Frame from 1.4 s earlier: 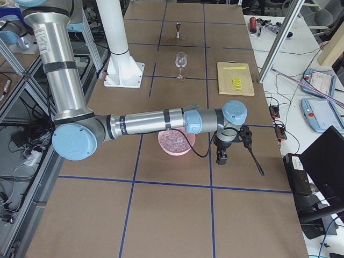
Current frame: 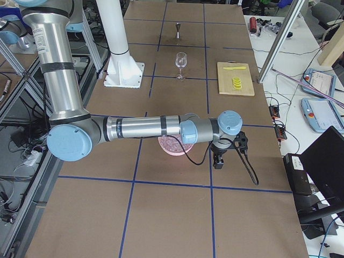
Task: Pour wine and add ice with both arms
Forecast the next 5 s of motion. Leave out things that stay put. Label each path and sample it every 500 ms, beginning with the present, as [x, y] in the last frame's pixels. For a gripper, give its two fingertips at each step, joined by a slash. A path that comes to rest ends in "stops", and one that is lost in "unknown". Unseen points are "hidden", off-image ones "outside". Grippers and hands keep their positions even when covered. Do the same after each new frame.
robot's left gripper: outside outside [194, 3]/[190, 7] [180, 14]/[175, 16] [174, 20]/[168, 22] [172, 26]/[168, 29] [173, 27]/[170, 31] [177, 23]/[174, 27] [178, 22]/[176, 27] [177, 24]/[175, 30] [178, 26]/[176, 32]
robot's right gripper: [212, 147]/[215, 164] [212, 142]/[215, 159] [214, 136]/[217, 153] [214, 134]/[216, 151] stops

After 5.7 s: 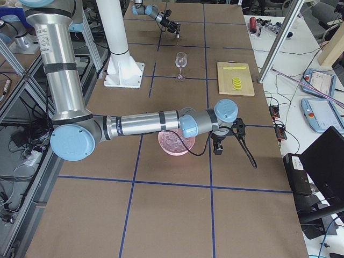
steel jigger: [178, 31] [178, 31] [177, 31] [177, 32] [177, 36] [176, 40] [178, 42] [180, 43] [181, 44] stops
robot's left gripper: [179, 29]/[177, 32] [179, 28]/[178, 31] [179, 29]/[179, 31] [179, 29]/[179, 31] [179, 35]/[178, 36] [178, 40]/[177, 41] [183, 43]/[182, 45] [182, 47]/[181, 48] [183, 45]/[181, 47] [182, 47]/[180, 48] [180, 48]/[178, 50]
robot's right gripper: [213, 134]/[215, 151] [212, 134]/[215, 151] [212, 135]/[214, 152] [212, 132]/[215, 149] [207, 115]/[210, 131] [198, 91]/[200, 106] [195, 90]/[197, 105] [196, 92]/[197, 107] [196, 93]/[197, 108] stops

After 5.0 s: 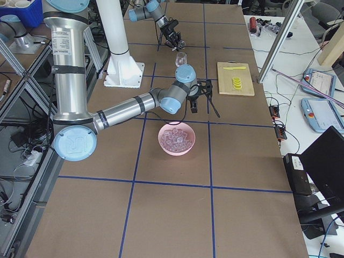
steel jigger: [179, 46] [179, 46] [179, 46] [179, 47] [179, 46] [181, 43] [183, 40] [184, 37] [184, 35] [187, 30] [186, 30]
robot's left gripper: [180, 48]/[178, 50] [180, 48]/[178, 50] [180, 47]/[178, 49] [180, 47]/[178, 49] [180, 47]/[178, 49] [181, 46]/[178, 48] [184, 39]/[182, 41] [185, 39]/[184, 41] [186, 36]/[186, 37] [189, 29]/[189, 31] [188, 28]/[187, 29]
robot's right gripper: [195, 95]/[195, 110] [194, 96]/[195, 111] [194, 97]/[195, 111] [194, 97]/[195, 112] [193, 98]/[194, 113] [193, 99]/[194, 114] [192, 106]/[192, 121] [188, 114]/[187, 128] stops

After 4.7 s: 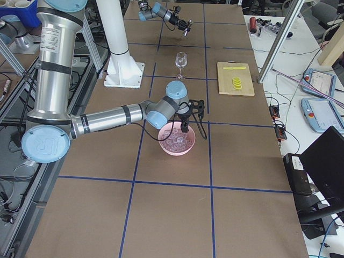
steel jigger: [188, 28] [185, 30] [182, 32] [182, 33] stops
robot's left gripper: [189, 28]/[189, 29] [186, 29]/[185, 31] [184, 32]/[183, 33] [183, 32]/[183, 34] [183, 32]/[183, 33] [183, 32]/[183, 34] [183, 32]/[182, 34] [183, 31]/[182, 34] [182, 30]/[179, 36] [179, 31]/[176, 37] [176, 31]/[171, 37]

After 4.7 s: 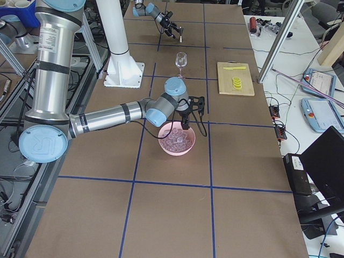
clear ice cube: [176, 145] [176, 145] [176, 145] [176, 145] [176, 145] [176, 145] [176, 145] [178, 138] [182, 129] [185, 108] [189, 70]
robot's left gripper: [178, 31]/[174, 36] [174, 31]/[170, 36] [174, 28]/[168, 34] [179, 19]/[173, 25] [182, 14]/[177, 19] stops
robot's right gripper: [189, 112]/[188, 127] [189, 112]/[187, 127] [189, 113]/[187, 128] [189, 113]/[187, 128] [186, 120]/[184, 135] [183, 128]/[180, 143] [181, 131]/[178, 144] [179, 136]/[178, 144] [180, 133]/[179, 136] [196, 96]/[195, 100] [197, 59]/[195, 63]

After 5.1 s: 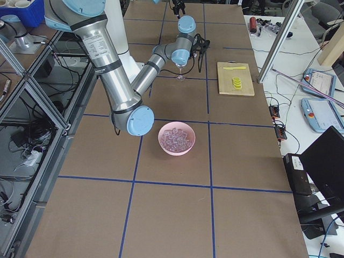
clear ice cube: [190, 59] [186, 57] [182, 55] [180, 54] hidden hidden hidden hidden [181, 65] stops
robot's left gripper: [183, 13]/[178, 17] [183, 13]/[179, 17] [183, 13]/[179, 17] [183, 13]/[179, 17] [183, 12]/[178, 16] [189, 6]/[184, 11] outside/[192, 5] [194, 0]/[191, 4] outside/[190, 3] stops
robot's right gripper: [194, 54]/[192, 57] [184, 49]/[183, 52] [183, 49]/[181, 53] [184, 47]/[180, 54] [191, 47]/[185, 59] [208, 76]/[202, 89] [216, 129]/[216, 145] [217, 162]/[221, 180] stops

